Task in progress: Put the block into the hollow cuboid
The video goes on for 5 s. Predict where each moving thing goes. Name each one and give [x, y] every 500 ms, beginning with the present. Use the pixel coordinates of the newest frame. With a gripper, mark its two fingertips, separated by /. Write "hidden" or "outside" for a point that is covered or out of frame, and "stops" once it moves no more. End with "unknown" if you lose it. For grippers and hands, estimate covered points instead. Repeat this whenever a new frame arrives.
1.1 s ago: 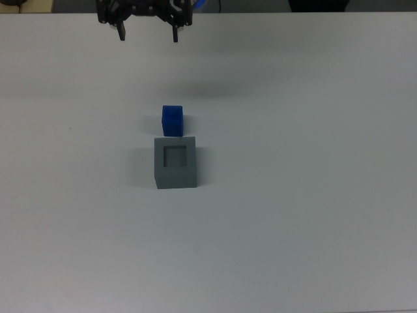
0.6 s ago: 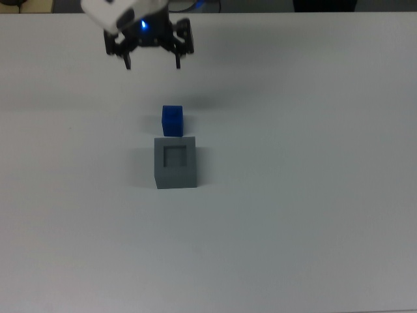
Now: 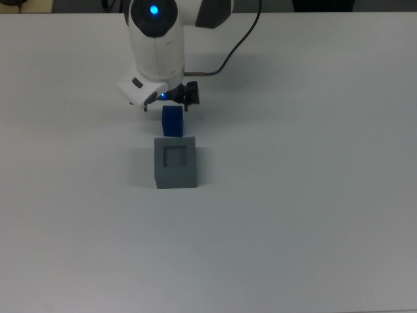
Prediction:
blue block: [173, 121] [174, 121] [175, 120] [172, 121] [171, 134] [173, 144] [174, 145] [174, 147] [173, 150] stops
gripper: [149, 108]/[186, 108] [159, 113]/[187, 114] [167, 117]/[187, 118] [160, 108]/[183, 110] [160, 129]/[183, 130] [161, 135]/[184, 134] [163, 137]/[185, 137] [162, 138]/[185, 137] [162, 142]/[185, 142] [152, 138]/[191, 137] [116, 60]/[166, 63]

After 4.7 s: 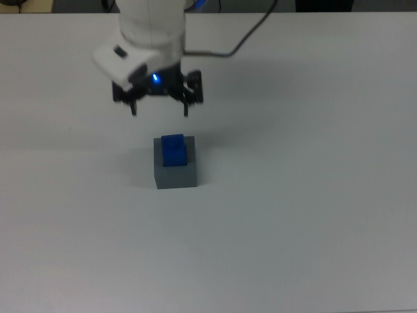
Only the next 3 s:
gripper: [138, 114]/[185, 114] [110, 29]/[160, 33] [116, 26]/[165, 29] [117, 26]/[165, 29] [117, 26]/[165, 30] [117, 27]/[165, 29] [113, 24]/[163, 27]

